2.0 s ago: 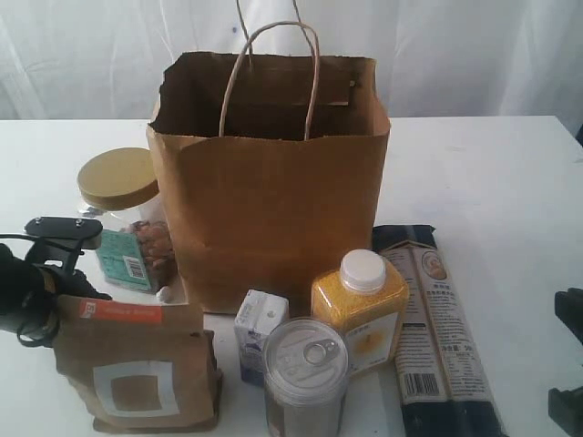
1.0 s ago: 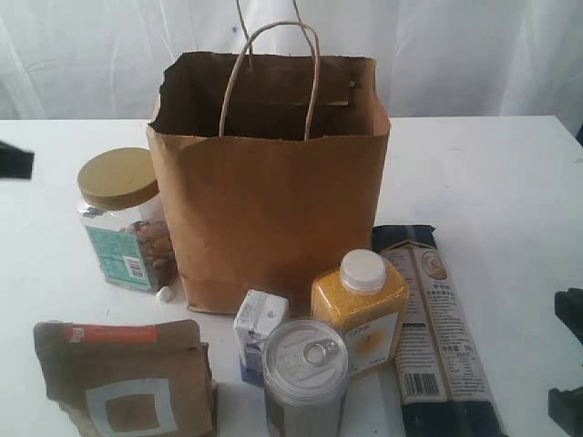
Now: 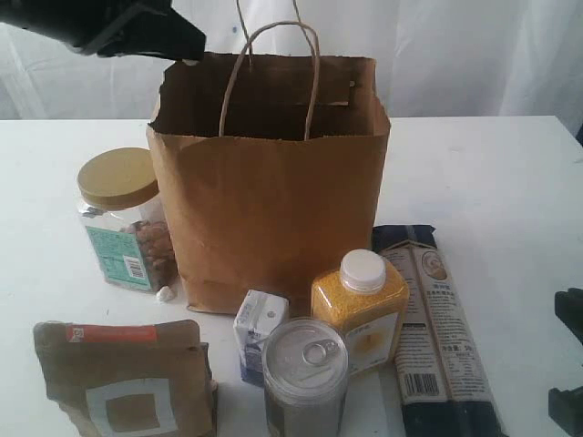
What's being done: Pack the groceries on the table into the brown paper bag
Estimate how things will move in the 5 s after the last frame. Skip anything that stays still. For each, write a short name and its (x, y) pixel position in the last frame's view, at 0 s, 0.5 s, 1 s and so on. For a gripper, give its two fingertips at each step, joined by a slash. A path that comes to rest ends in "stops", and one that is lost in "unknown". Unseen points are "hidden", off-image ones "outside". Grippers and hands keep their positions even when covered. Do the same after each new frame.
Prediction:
nut jar with gold lid: (130, 221) (130, 221) (130, 221) (130, 221) (130, 221) (130, 221) (130, 221) (128, 223) (118, 227) (116, 197) (139, 114)
robot's left gripper: (189, 53)/(203, 48) (185, 76)/(237, 64) outside outside/(75, 125) (39, 152)/(131, 152) (68, 164)/(153, 160) (81, 168)/(163, 164) (79, 175)/(161, 172) (78, 186)/(159, 187) (25, 136)/(117, 148) outside

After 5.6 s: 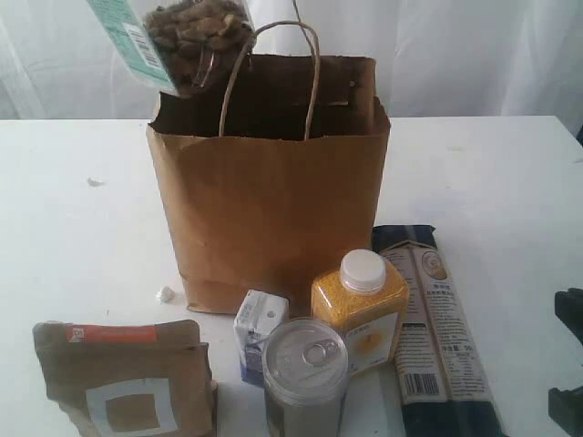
brown paper bag: (270, 182) (271, 184) (271, 185) (271, 188) (271, 191) (259, 192) stops
nut jar with gold lid: (167, 14) (215, 50) (222, 86) (224, 122) (221, 157) (220, 164) (221, 164) (220, 173) (219, 179) (219, 179) (225, 176)
robot's left gripper: outside outside (184, 7)/(247, 37) (197, 70)/(251, 103) (189, 92)/(244, 123) (187, 103)/(244, 131) (188, 96)/(247, 124) (187, 106)/(245, 135) (189, 110)/(241, 146) (189, 113)/(241, 148) (195, 113)/(248, 145)
robot's right gripper: (559, 304)/(565, 302) (559, 304)/(565, 302) (559, 304)/(565, 302) (559, 304)/(565, 302) (559, 304)/(565, 302) (559, 304)/(565, 302) (559, 304)/(565, 302) (559, 304)/(565, 302) (559, 304)/(565, 302) (559, 304)/(565, 302) (576, 244)/(581, 243)

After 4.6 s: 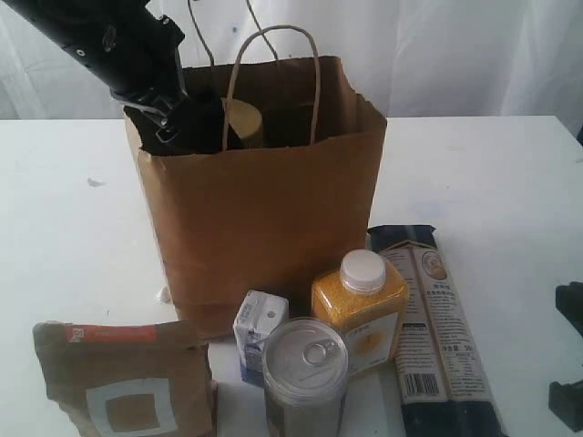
nut jar with gold lid: (220, 178) (227, 176) (232, 177) hidden hidden hidden hidden hidden hidden hidden hidden
robot's left gripper: (189, 113)/(241, 148) (197, 113)/(251, 143) (204, 114)/(258, 141) (207, 108)/(262, 131) (193, 92)/(248, 123) outside/(182, 20) (67, 51)/(123, 65) (66, 71)/(69, 71) outside (3, 319)/(7, 321) outside/(3, 340)
robot's right gripper: (560, 299)/(566, 297) (580, 235)/outside outside (314, 22)/(317, 20) (336, 3)/(340, 1) outside outside outside outside outside outside

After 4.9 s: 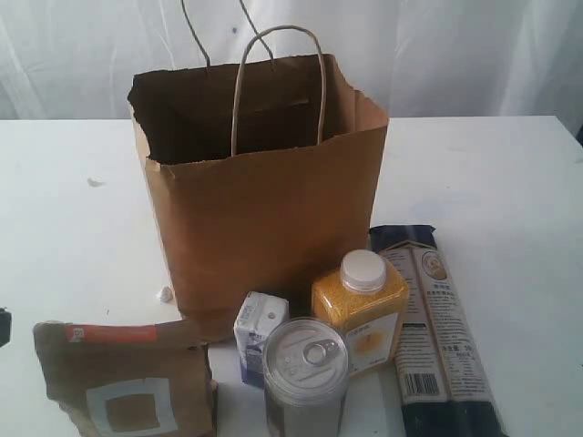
robot's left gripper: (5, 324)/(8, 325) outside outside stops
robot's right gripper: outside outside outside outside outside/(490, 360) (405, 394)/(428, 317) (401, 362)/(426, 290) (414, 371)/(441, 298) (382, 393)/(425, 323) (288, 388)/(361, 316) (278, 400)/(354, 337)

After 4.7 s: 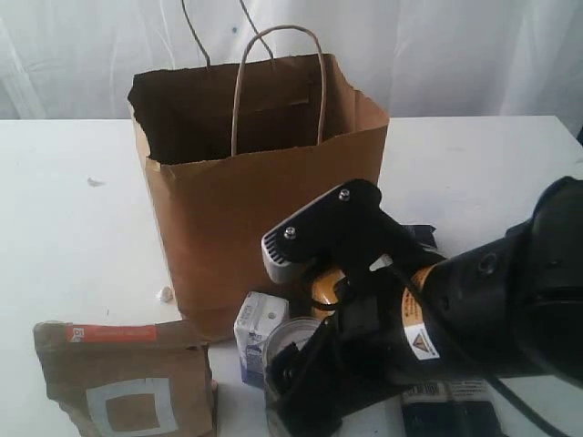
clear can with pull-tab lid: (305, 387) (305, 387) (302, 387) (369, 298) (431, 205) (414, 61) (354, 15) (307, 53) (288, 105) hidden hidden
robot's right gripper: (279, 385)/(356, 319) (269, 404)/(345, 344) (264, 404)/(327, 355) (318, 369)/(388, 321) (402, 201)/(491, 155) outside outside (243, 29)/outside (237, 88)/(297, 56) (229, 82)/(291, 51) (219, 72)/(292, 37)

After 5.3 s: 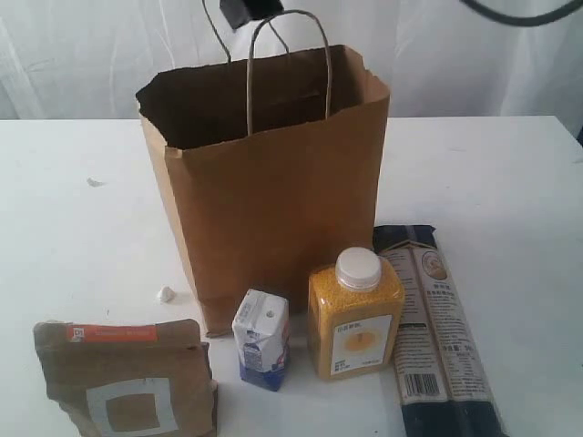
yellow grain bottle with white cap: (355, 314) (355, 314) (355, 314) (355, 314) (355, 314) (349, 312) (344, 322) (342, 321) (349, 294) (392, 164) (435, 34)
robot's right gripper: (232, 19)/outside outside (479, 240)/(524, 170) (388, 316)/(418, 236) (356, 325)/(373, 250) (353, 332)/(367, 270) (351, 343)/(368, 291) (323, 336)/(350, 269) (321, 332)/(343, 286) (356, 311)/(386, 263) (408, 4)/outside

